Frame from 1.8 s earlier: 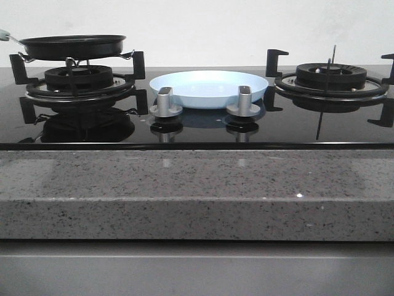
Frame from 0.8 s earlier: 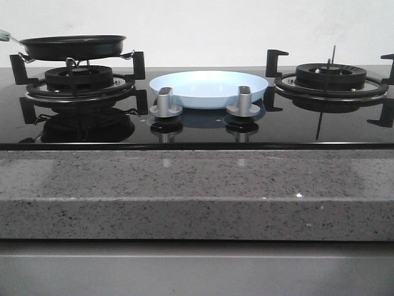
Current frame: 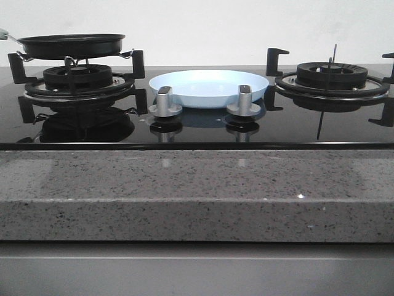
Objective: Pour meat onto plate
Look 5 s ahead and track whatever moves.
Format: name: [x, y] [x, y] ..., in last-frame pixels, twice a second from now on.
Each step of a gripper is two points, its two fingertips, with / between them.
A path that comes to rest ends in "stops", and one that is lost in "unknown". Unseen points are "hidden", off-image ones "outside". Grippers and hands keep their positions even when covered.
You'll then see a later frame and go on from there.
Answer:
light blue plate: [209, 89] [209, 89] [209, 89] [209, 89] [209, 89] [209, 89] [209, 89] [209, 89] [210, 74] [207, 39] [190, 56]
robot's right gripper: outside outside outside outside [365, 2]/outside [276, 43]/[306, 44] [256, 69]/[275, 70] [252, 82]/[266, 83] [254, 58]/[255, 59] [253, 19]/[254, 19] [249, 44]/[251, 44]

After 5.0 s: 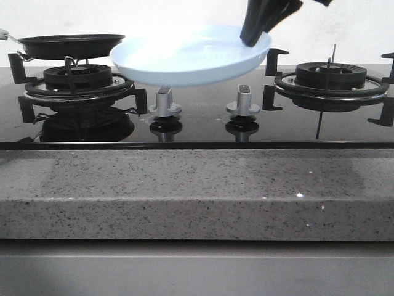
light blue plate: [190, 56] [195, 75] [198, 86] stops
black frying pan: [71, 47] [71, 47] [71, 47] [71, 47] [71, 47] [71, 47] [72, 46] [77, 27] [112, 3] [162, 2] [175, 2]
robot's right gripper: [249, 44]/[251, 44] [259, 71]/[260, 71] stops

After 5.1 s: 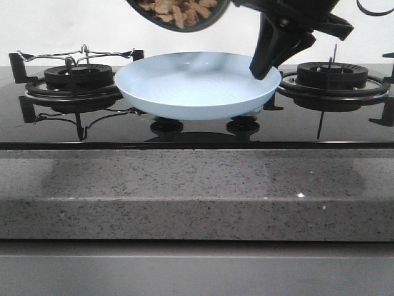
black frying pan: [177, 2] [177, 2] [178, 2] [179, 1] [71, 7] [73, 30] [75, 46] stops
brown meat pieces: [179, 9] [191, 37] [203, 65] [213, 88] stops
robot's left gripper: outside outside outside outside outside outside outside outside/[0, 28] outside outside outside

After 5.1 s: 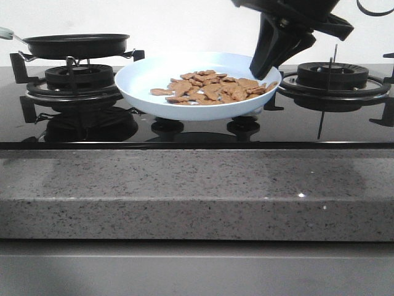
light blue plate: [198, 86] [198, 86] [198, 82] [205, 78] [205, 90] stops
brown meat pieces: [213, 88] [213, 88] [212, 85] [212, 80] [208, 90] stops
robot's right gripper: [258, 71]/[260, 71] [258, 71]/[260, 71] [259, 52]/[261, 53] [255, 69]/[256, 69] [249, 76]/[260, 79] [268, 45]/[268, 45] [323, 12]/[323, 12] outside outside stops

